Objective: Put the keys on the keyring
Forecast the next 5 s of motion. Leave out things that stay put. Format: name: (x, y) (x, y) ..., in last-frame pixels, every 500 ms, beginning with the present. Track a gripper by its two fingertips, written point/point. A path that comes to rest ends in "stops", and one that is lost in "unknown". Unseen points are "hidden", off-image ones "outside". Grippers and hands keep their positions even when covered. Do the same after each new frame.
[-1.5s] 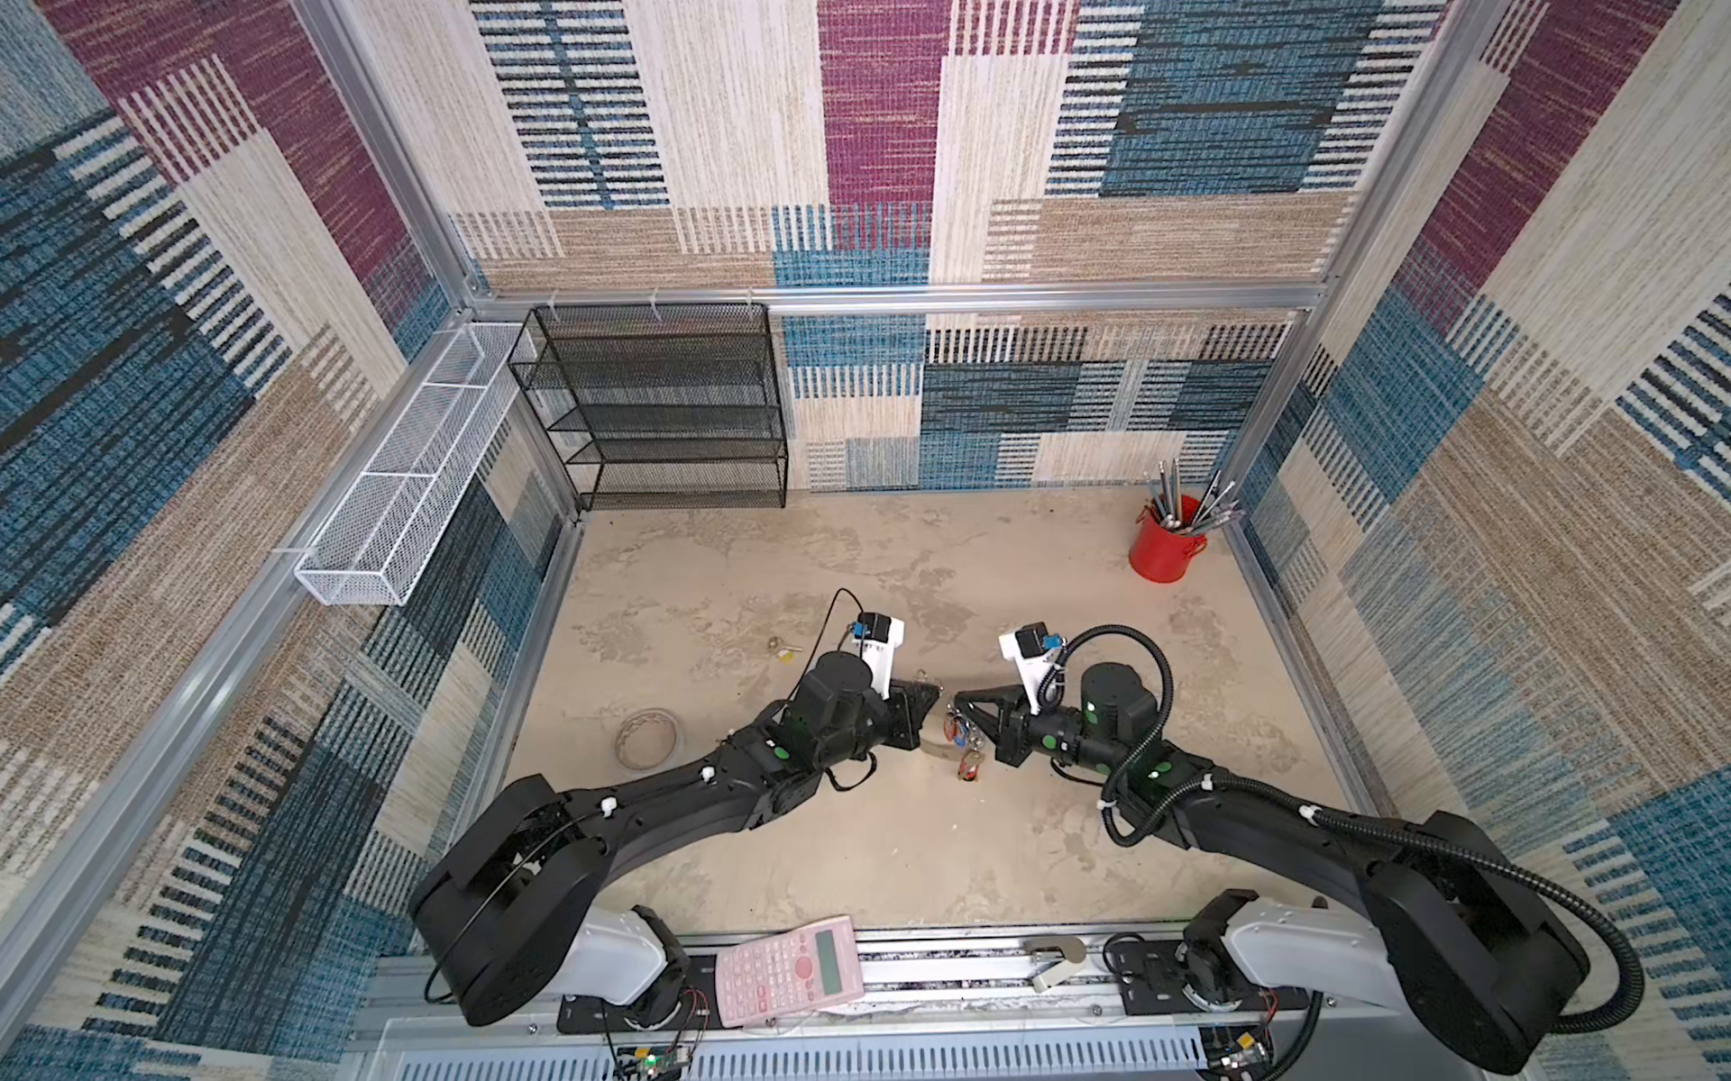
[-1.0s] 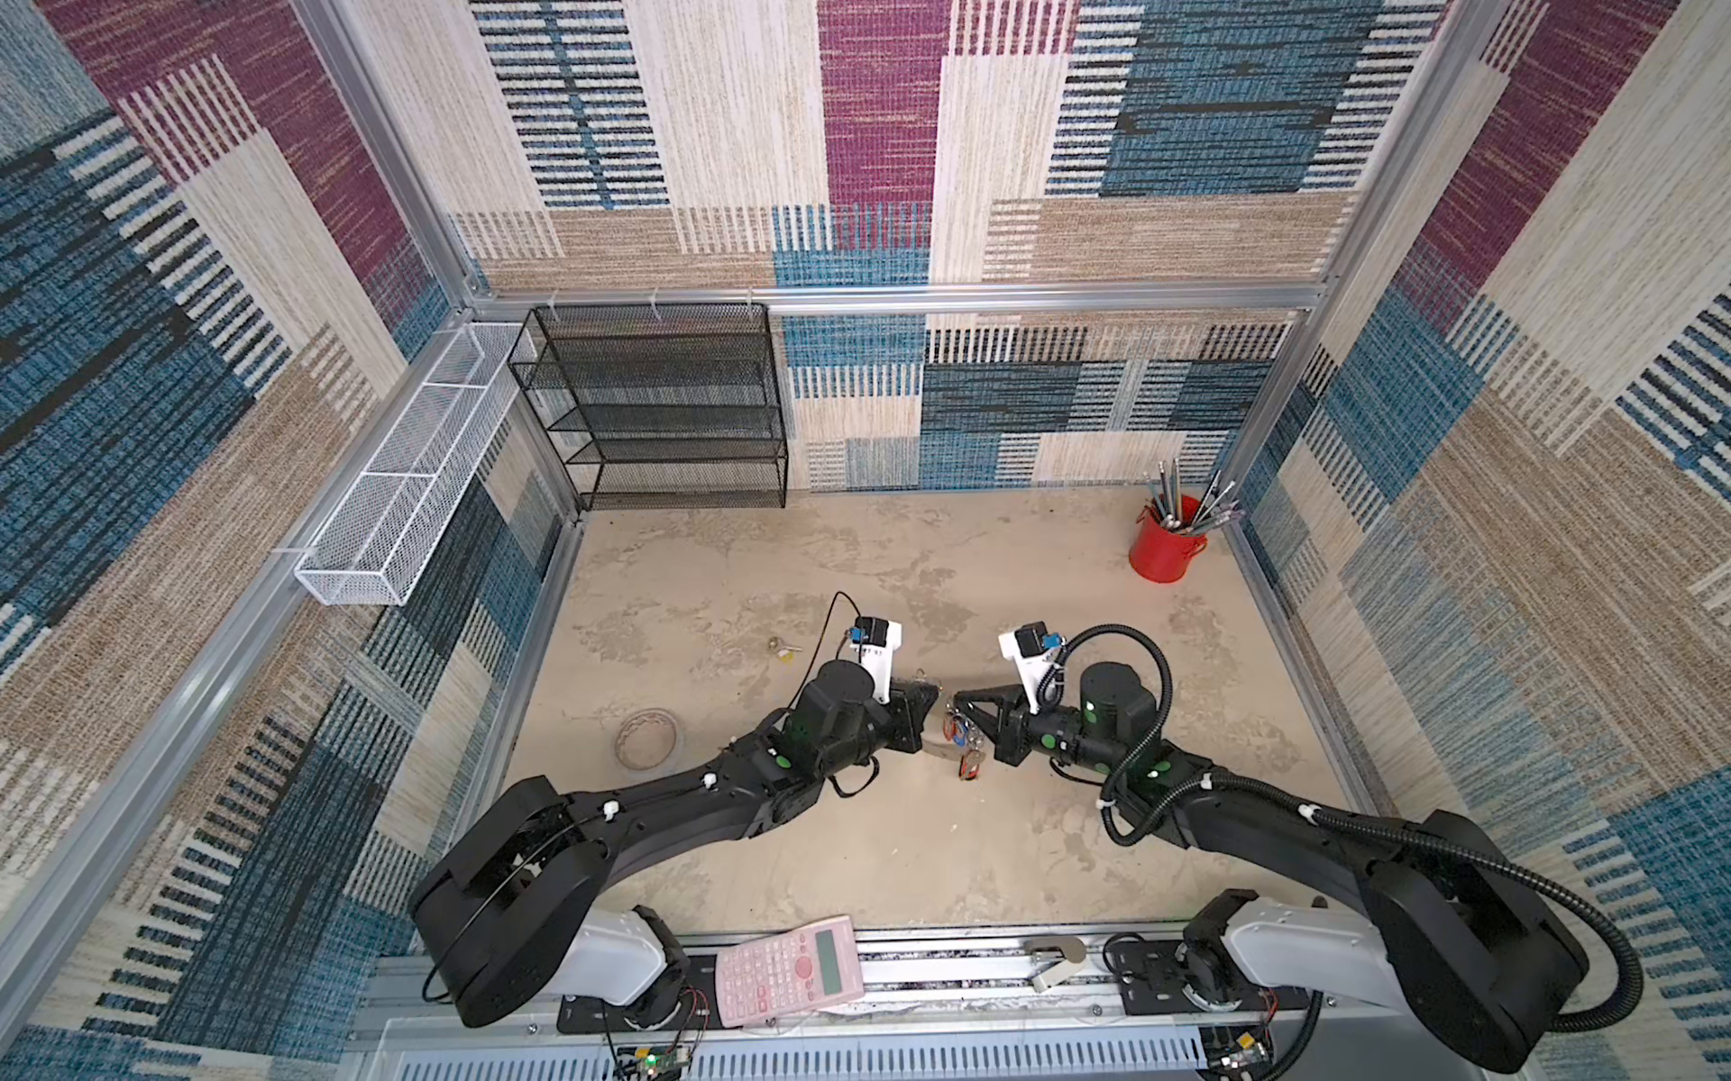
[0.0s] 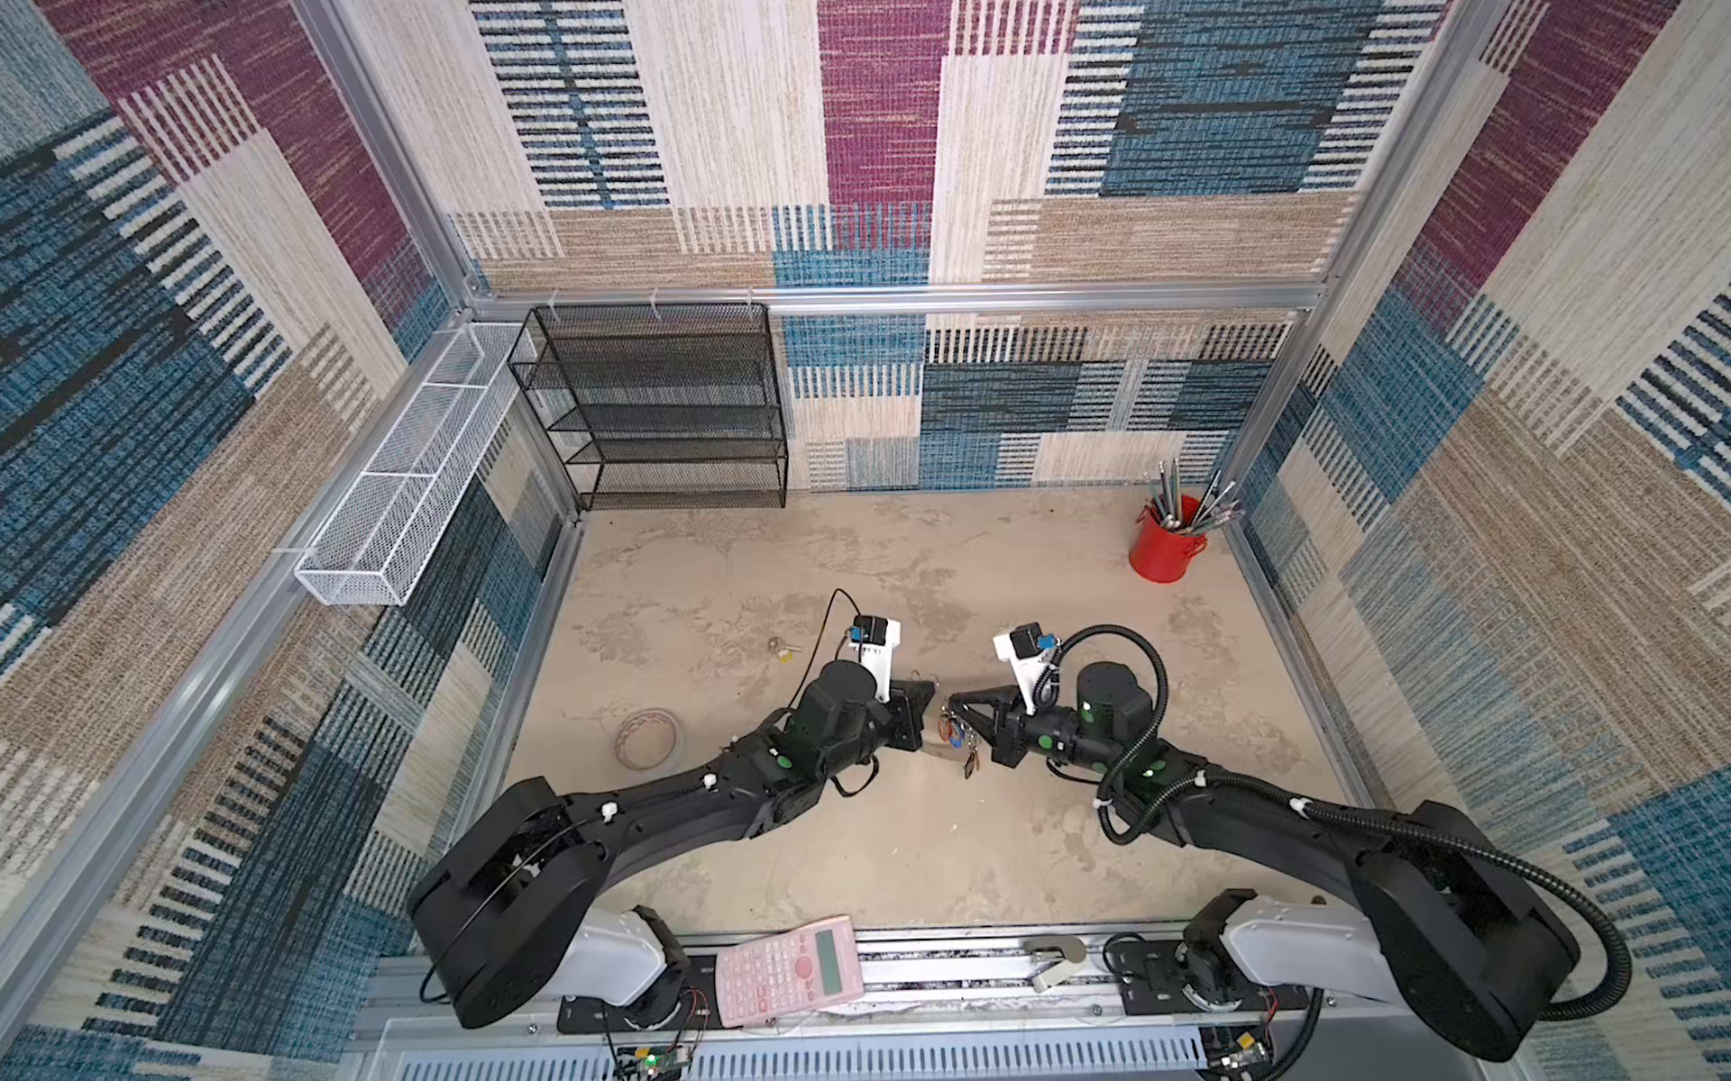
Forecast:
left gripper: (936, 686)/(922, 732) (940, 684)/(930, 717) (945, 681)/(939, 702) (949, 678)/(947, 686) stops

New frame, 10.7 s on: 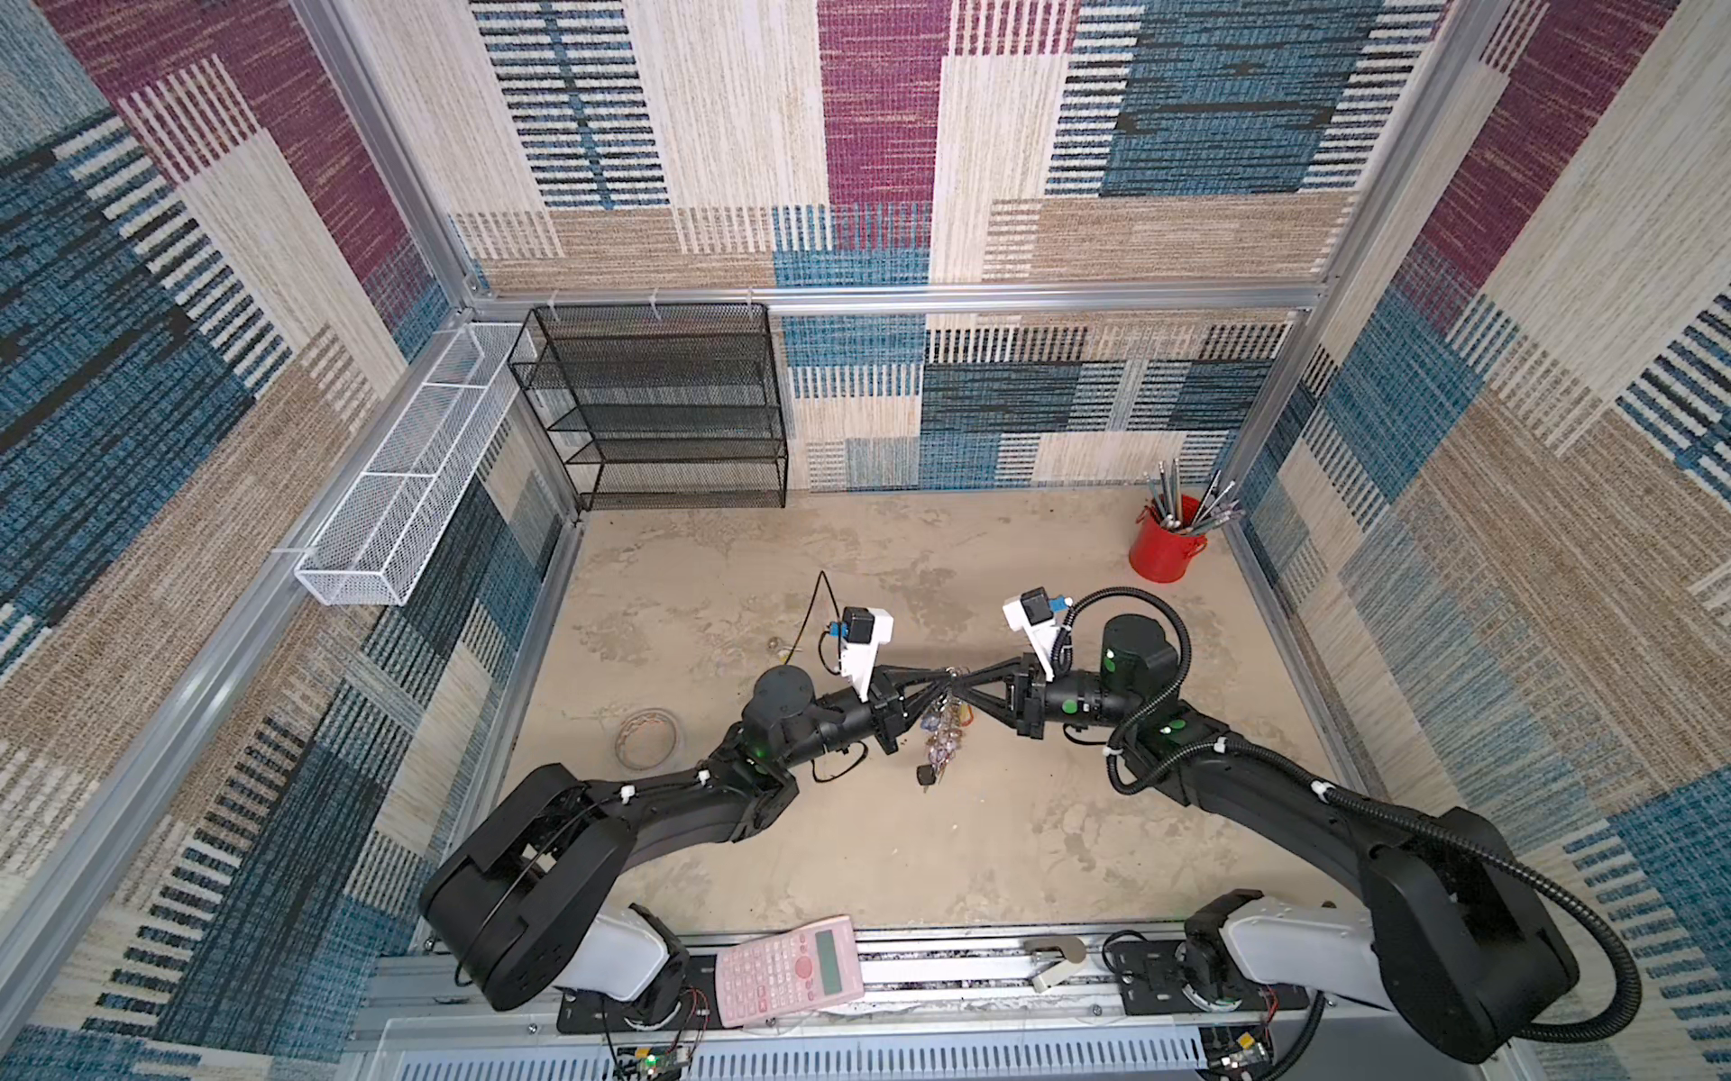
left gripper: (949, 673)/(949, 681) (949, 673)/(949, 681) (950, 675)/(950, 683) (955, 673)/(955, 681) (955, 673)/(955, 681) (925, 657)/(928, 668) (914, 657)/(933, 681) (914, 672)/(927, 695) (924, 683)/(928, 698) stops
right gripper: (952, 678)/(952, 686) (990, 668)/(984, 684) (981, 675)/(979, 689) (967, 673)/(967, 686) (957, 673)/(957, 684) (963, 651)/(963, 662) (944, 662)/(944, 670) (938, 678)/(940, 686) (936, 685)/(939, 693) (948, 677)/(947, 688) (968, 662)/(960, 678)

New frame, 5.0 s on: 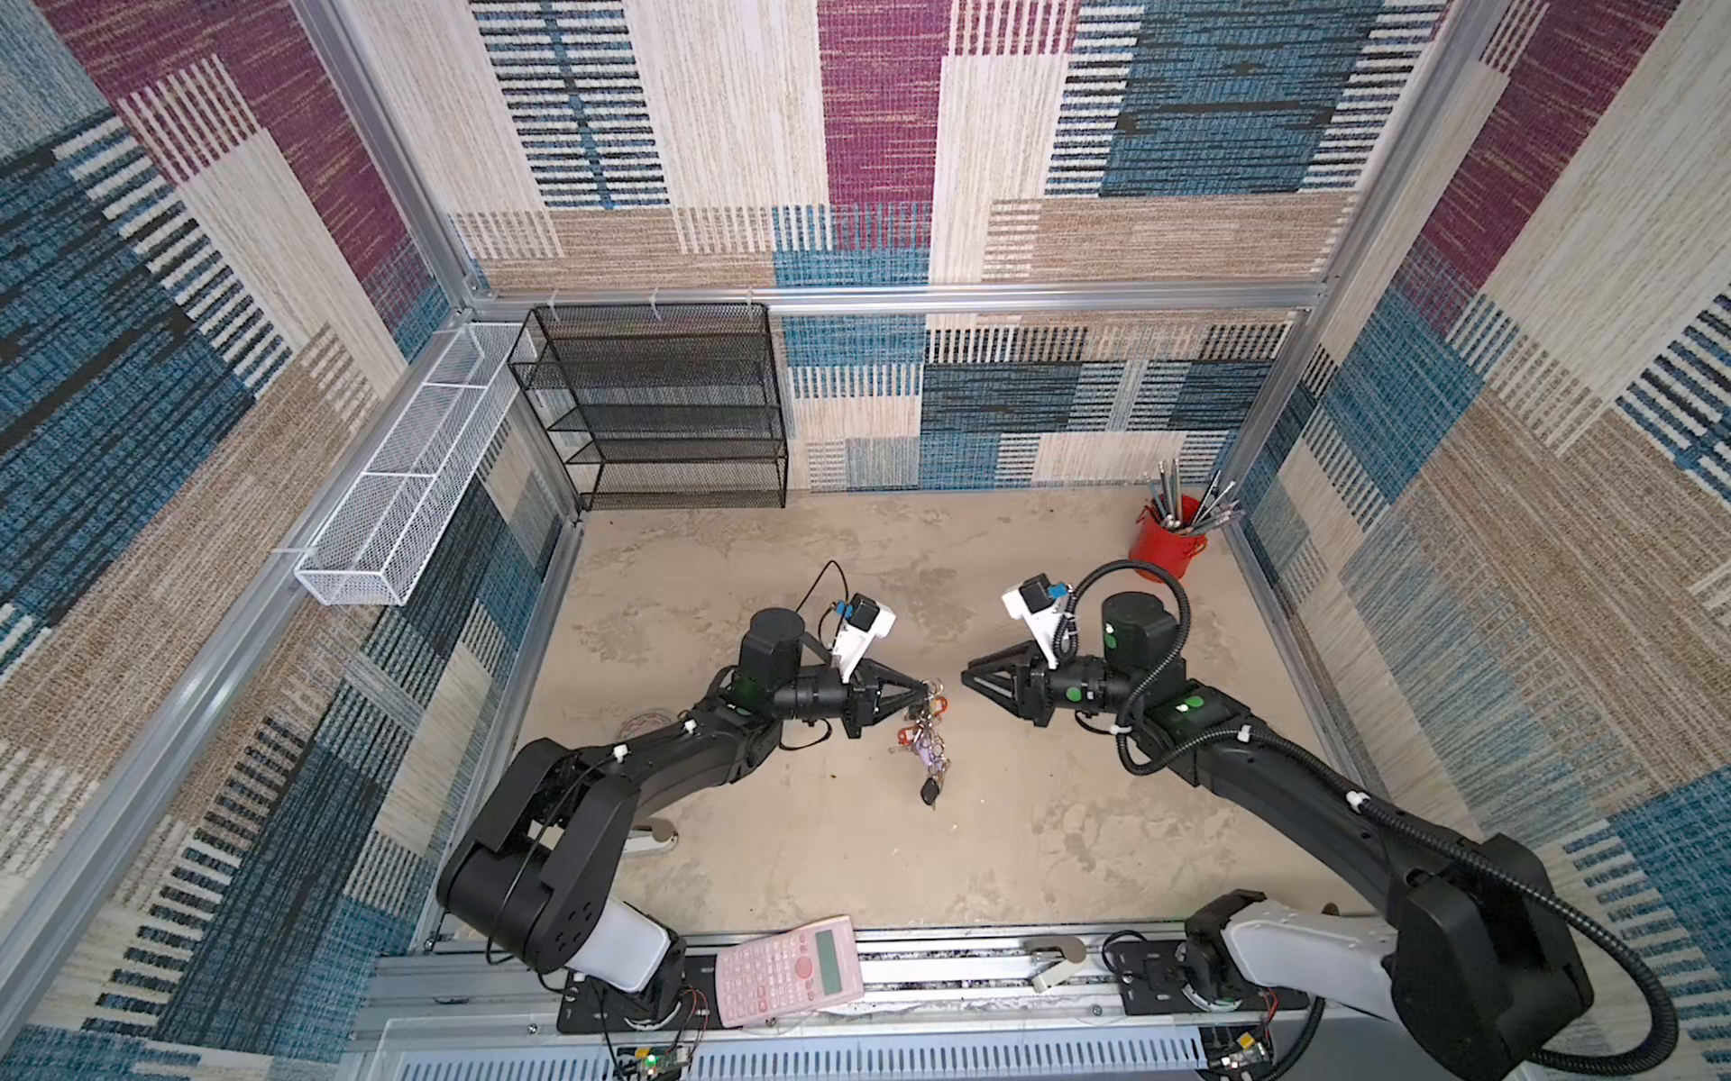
keyring with colourful keys: (922, 740) (922, 724) (933, 731) (944, 768) (944, 751) (947, 738) (952, 716) (948, 694) (898, 659) (805, 621) (771, 612)
left gripper: (928, 686)/(928, 695) (921, 673)/(917, 684) (939, 686)/(929, 707) (955, 740)/(936, 768) (949, 727)/(933, 754) (941, 716)/(925, 749) (938, 691)/(923, 730) (927, 661)/(913, 706) (866, 616)/(866, 671) (778, 583)/(787, 637) (753, 581)/(758, 628)
right gripper: (968, 662)/(960, 678) (982, 659)/(971, 678) (993, 660)/(971, 675) (995, 662)/(971, 673) (995, 662)/(971, 673) (990, 668)/(966, 678) (993, 661)/(969, 672) (1004, 649)/(978, 659) (1012, 644)/(982, 652) (998, 650)/(970, 660) (980, 657)/(956, 670)

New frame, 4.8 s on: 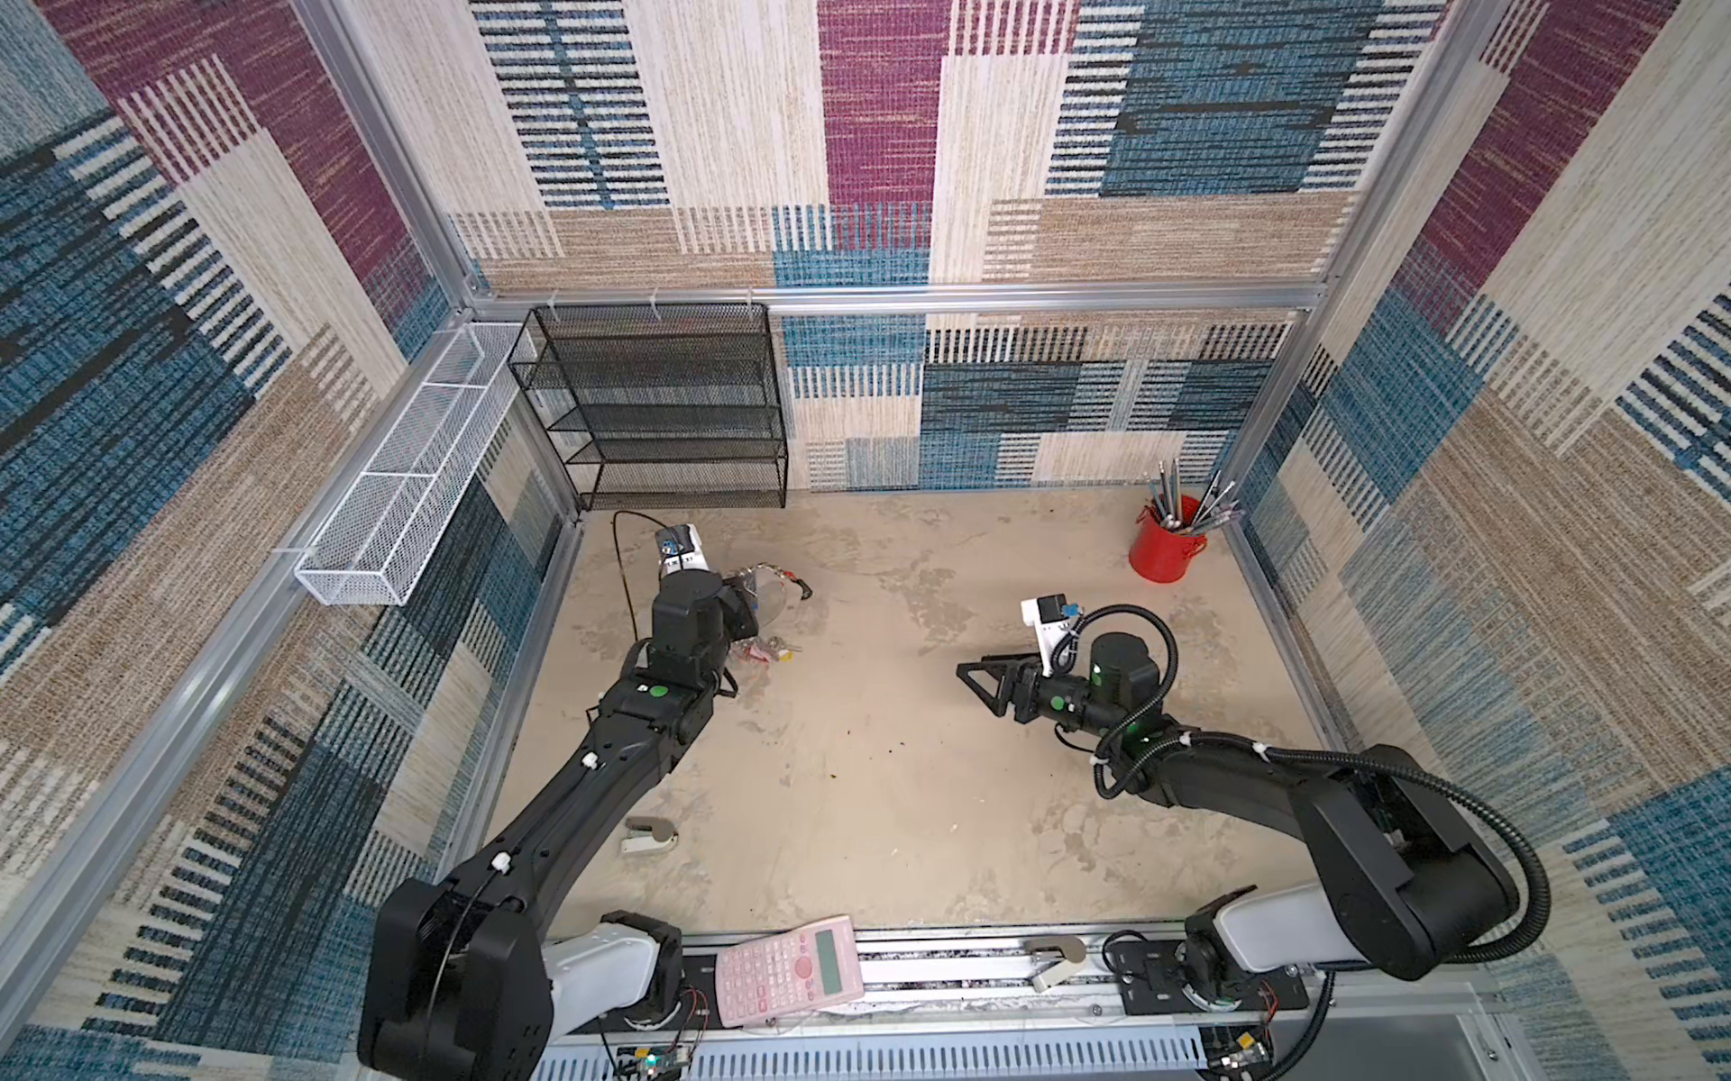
keyring with colourful keys: (768, 608) (775, 618) (774, 643) (770, 666) (795, 669) (881, 691) (949, 689) (921, 655) (875, 663) (870, 711) (861, 705)
small yellow-headed key: (779, 646) (779, 646) (779, 646) hidden hidden hidden hidden hidden (957, 689) stops
left gripper: (749, 578)/(755, 627) (758, 585)/(763, 630) (765, 597)/(771, 640) (770, 607)/(777, 649) (801, 616)/(803, 655) (897, 642)/(896, 679) (960, 638)/(953, 678) (914, 619)/(905, 665) (850, 631)/(842, 680) (836, 667)/(829, 714) (830, 673)/(824, 721)
right gripper: (982, 657)/(957, 670) (978, 657)/(954, 670) (976, 657)/(952, 670) (975, 657)/(951, 670) (982, 650)/(957, 663) (1027, 632)/(1000, 640) (1070, 624)/(1039, 628) (1060, 631)/(1029, 634) (1008, 648)/(986, 655) (962, 662)/(953, 676) (959, 662)/(954, 678)

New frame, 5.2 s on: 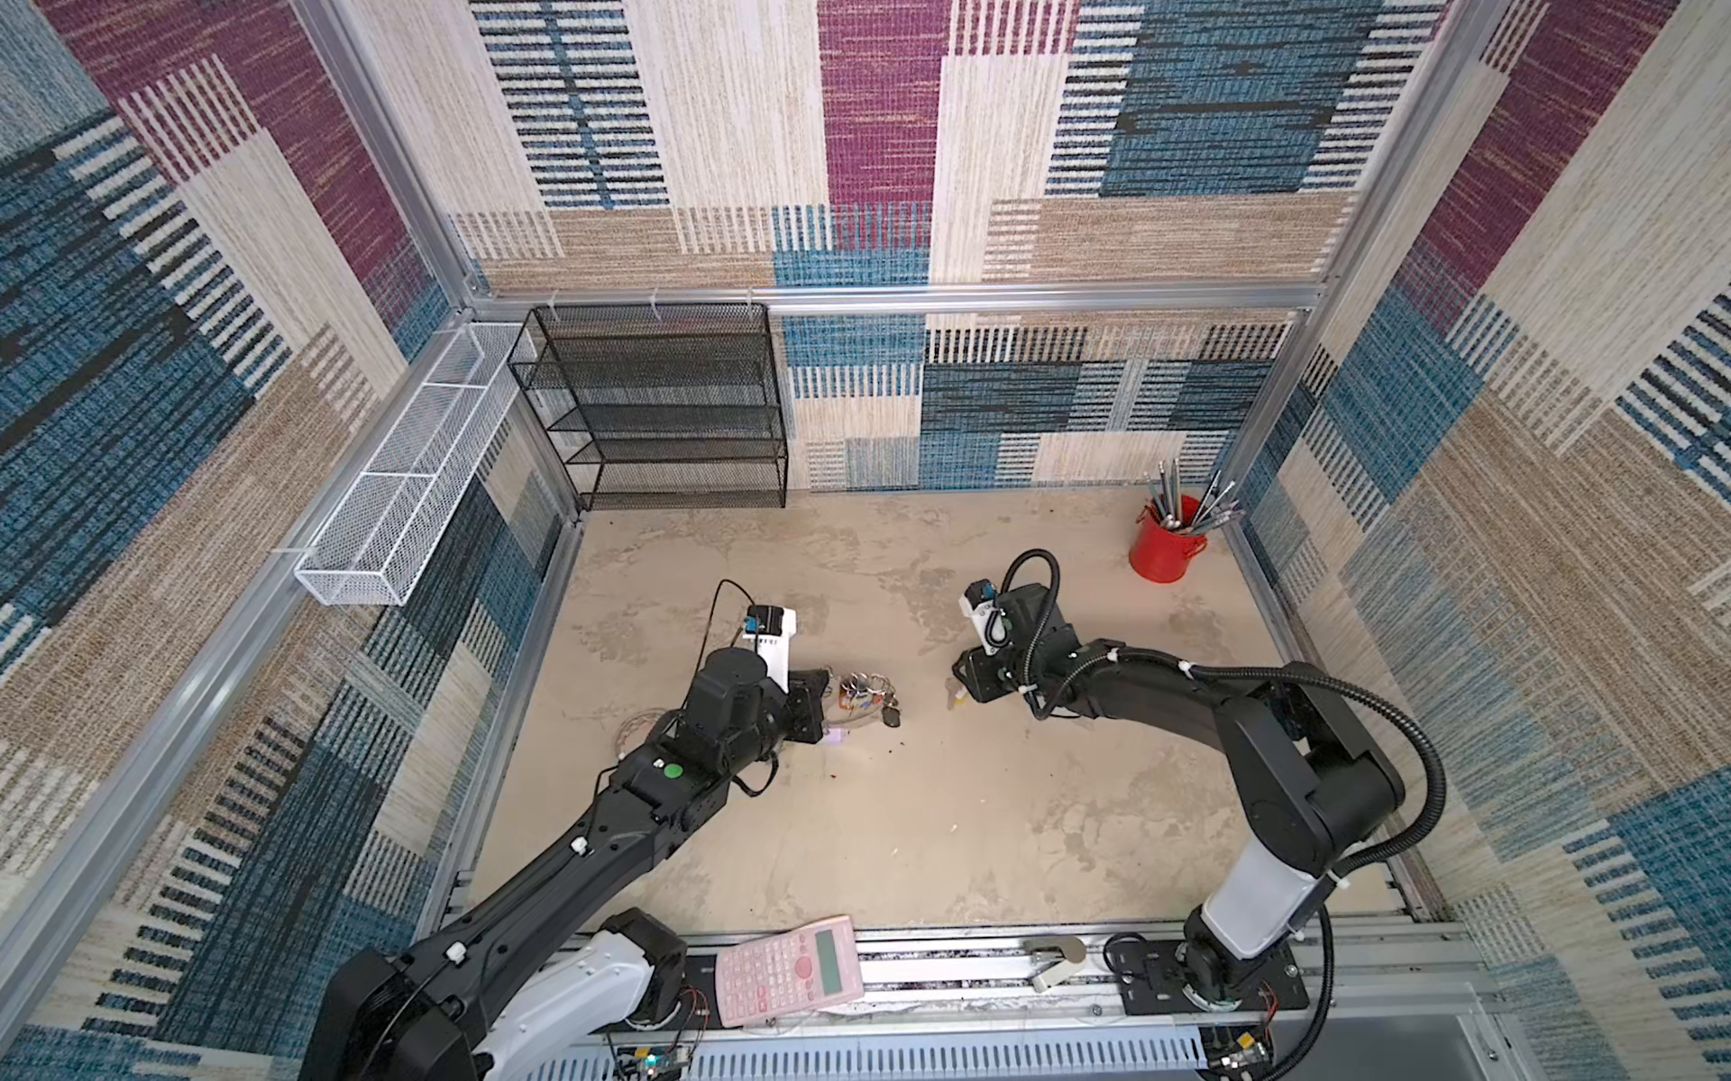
right gripper: (957, 662)/(955, 678) (974, 676)/(979, 686) (979, 684)/(987, 700) (968, 684)/(980, 700) (963, 680)/(976, 699) stops

